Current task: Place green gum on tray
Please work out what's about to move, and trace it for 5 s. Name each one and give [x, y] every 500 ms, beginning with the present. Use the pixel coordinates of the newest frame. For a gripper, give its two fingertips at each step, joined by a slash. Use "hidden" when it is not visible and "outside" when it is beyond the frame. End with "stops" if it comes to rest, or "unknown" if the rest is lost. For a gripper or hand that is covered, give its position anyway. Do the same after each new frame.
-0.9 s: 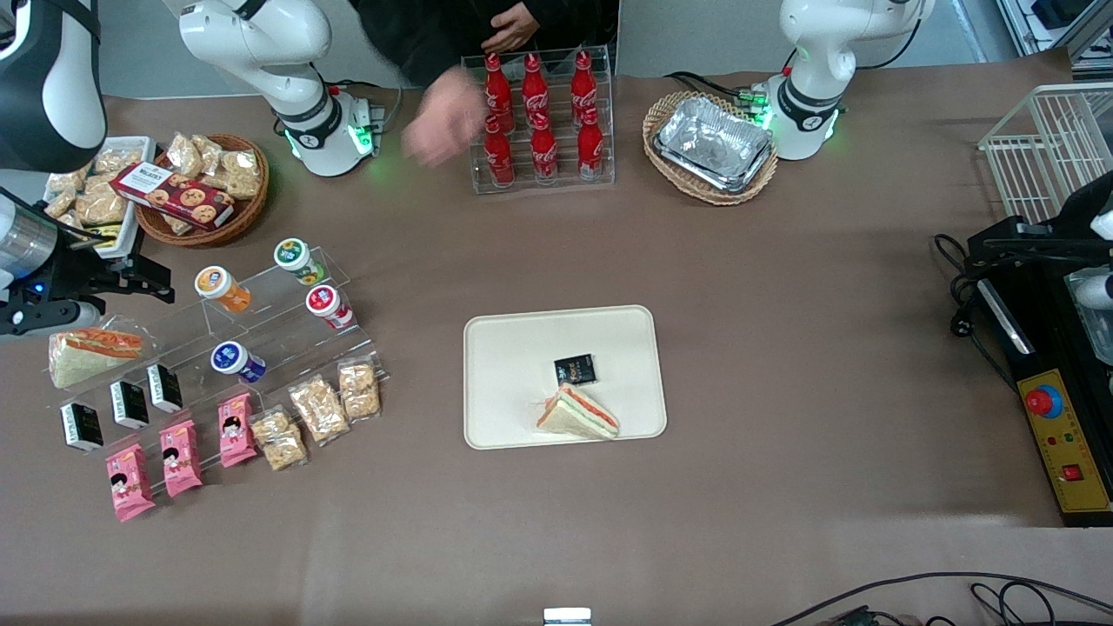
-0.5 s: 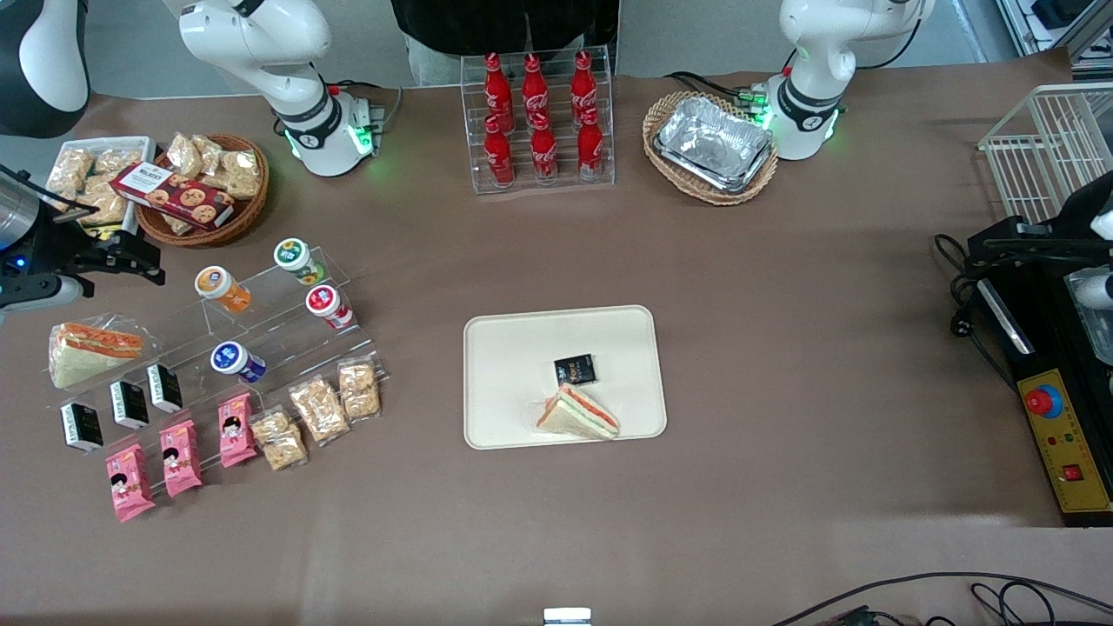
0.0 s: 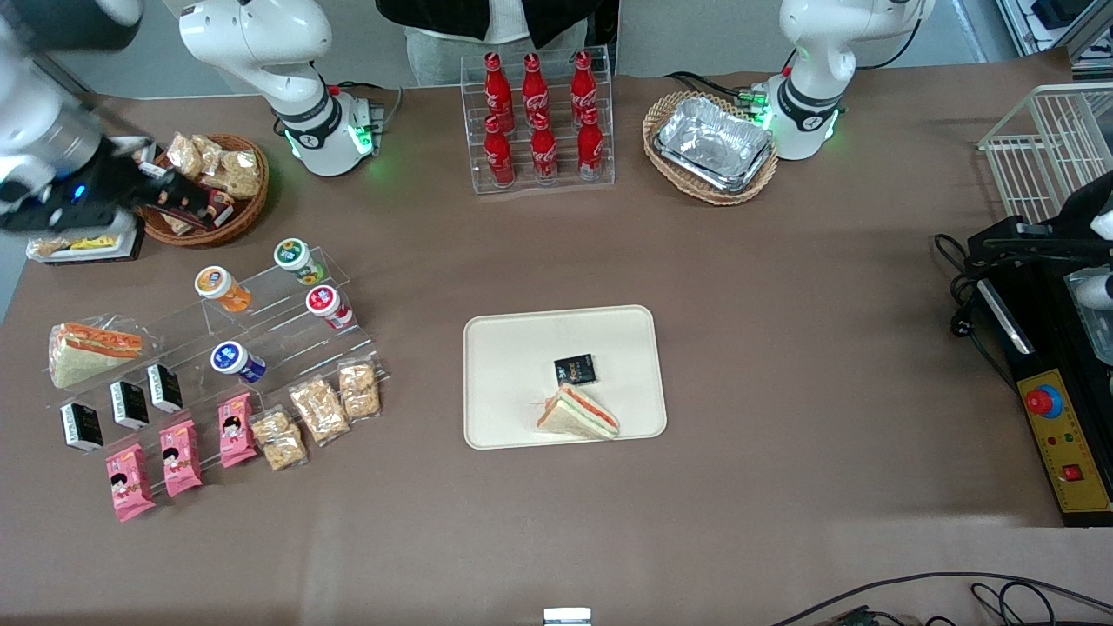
green gum bottle: [299, 261] [299, 261] [299, 261] [299, 261] [299, 261] [302, 262] [290, 224] [388, 213] [460, 262] [496, 301] hidden
gripper: [150, 224]/[211, 219] [178, 178]/[237, 173] [218, 214]/[272, 209] [258, 251]/[306, 247] [272, 258]/[317, 254] [285, 259]/[314, 256] [259, 219]/[292, 214] [359, 190]/[395, 187] [459, 251]/[490, 251] [486, 306]/[514, 306] [492, 335]/[519, 336]

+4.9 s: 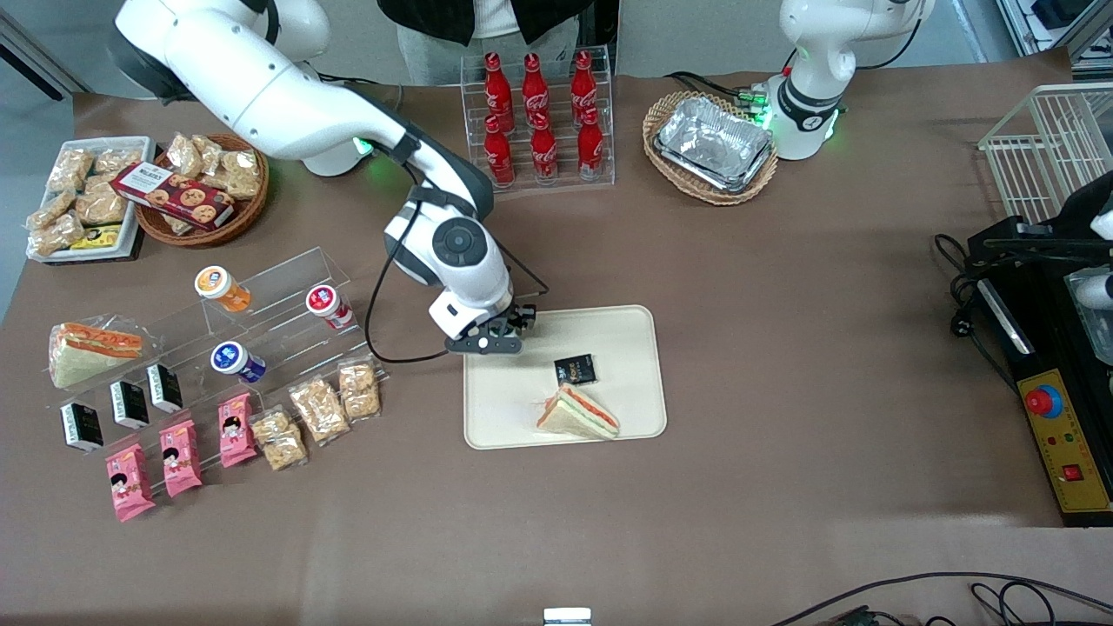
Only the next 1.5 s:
gripper: [492, 331]/[520, 331] [476, 341]/[520, 343] [428, 299]/[481, 301] [235, 258]/[297, 257]

